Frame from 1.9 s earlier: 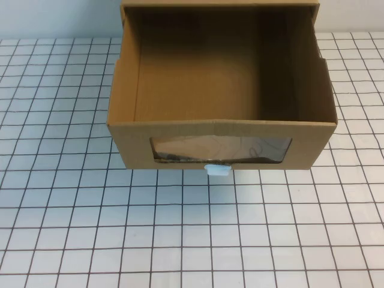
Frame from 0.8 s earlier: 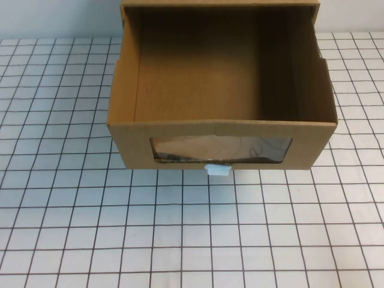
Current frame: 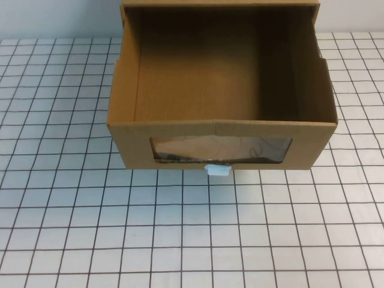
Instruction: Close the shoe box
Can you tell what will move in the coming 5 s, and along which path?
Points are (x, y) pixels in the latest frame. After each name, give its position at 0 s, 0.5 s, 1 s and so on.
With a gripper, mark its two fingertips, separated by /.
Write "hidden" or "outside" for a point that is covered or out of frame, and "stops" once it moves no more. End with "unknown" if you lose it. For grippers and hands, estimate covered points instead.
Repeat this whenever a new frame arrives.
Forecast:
brown cardboard shoe box drawer: (221, 88) (221, 88) (221, 88) (221, 88) (221, 88) (223, 88) (224, 89) (225, 77) (227, 62) (226, 54) (223, 46)
right gripper: outside outside outside outside (245, 191)/(245, 203) (181, 210)/(183, 219) (155, 200)/(157, 207) (159, 159)/(162, 164) (168, 114)/(170, 118) (172, 95)/(174, 99) (170, 85)/(172, 90)

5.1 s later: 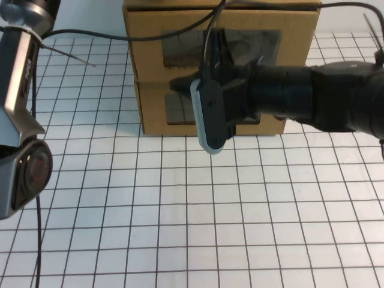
brown cardboard shoe box drawer: (222, 44) (223, 45) (221, 38) (221, 38) (221, 38) (221, 38) (221, 38) (221, 38) (297, 31) (286, 34) (286, 34)
left gripper: outside outside outside outside outside outside outside outside (128, 188)/(137, 189) (115, 194)/(124, 195) (85, 208)/(94, 208)
right gripper: (170, 83)/(172, 88) (182, 39)/(184, 44) (197, 35)/(199, 41) outside outside outside outside outside outside outside outside

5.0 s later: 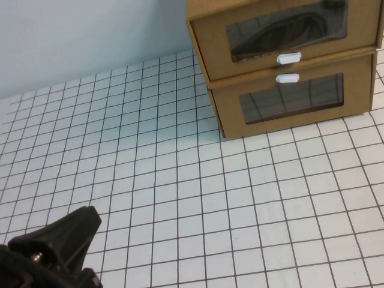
left gripper: (85, 208)/(94, 208) (80, 207)/(89, 207) (84, 216)/(94, 217) (91, 228)/(100, 230) (79, 236)/(88, 238) (37, 239)/(49, 239) (68, 257)/(78, 257) (110, 278)/(118, 278) (96, 284)/(103, 282) stops

